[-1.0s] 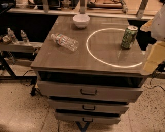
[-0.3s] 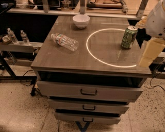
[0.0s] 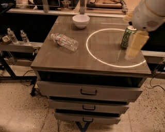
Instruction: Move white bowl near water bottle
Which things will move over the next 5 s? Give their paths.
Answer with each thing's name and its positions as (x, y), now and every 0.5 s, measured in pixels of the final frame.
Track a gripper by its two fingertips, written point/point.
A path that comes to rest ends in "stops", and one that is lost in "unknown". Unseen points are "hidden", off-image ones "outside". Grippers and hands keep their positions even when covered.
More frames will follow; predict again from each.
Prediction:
robot gripper: (129, 58)/(124, 19) (112, 47)/(106, 11) (103, 42)/(97, 8) (96, 42)/(91, 11) (88, 41)/(85, 13) (82, 38)/(82, 13) (77, 36)/(81, 12) (73, 35)/(79, 12) (72, 35)/(78, 13) (74, 30)/(77, 18) (74, 26)/(76, 21)

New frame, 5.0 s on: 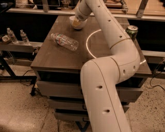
white bowl: (78, 22) (75, 18) (74, 17) (73, 20) (72, 25) (71, 28) (72, 30) (73, 31) stops
robot gripper: (74, 26)/(76, 21) (72, 24)/(74, 19) (72, 23)/(73, 18) (71, 26)/(72, 21) (72, 31)/(72, 26) (72, 35)/(72, 30) (73, 37)/(73, 32) (76, 39)/(73, 32) (78, 40)/(73, 30) (83, 43)/(69, 23) (88, 39)/(74, 15)

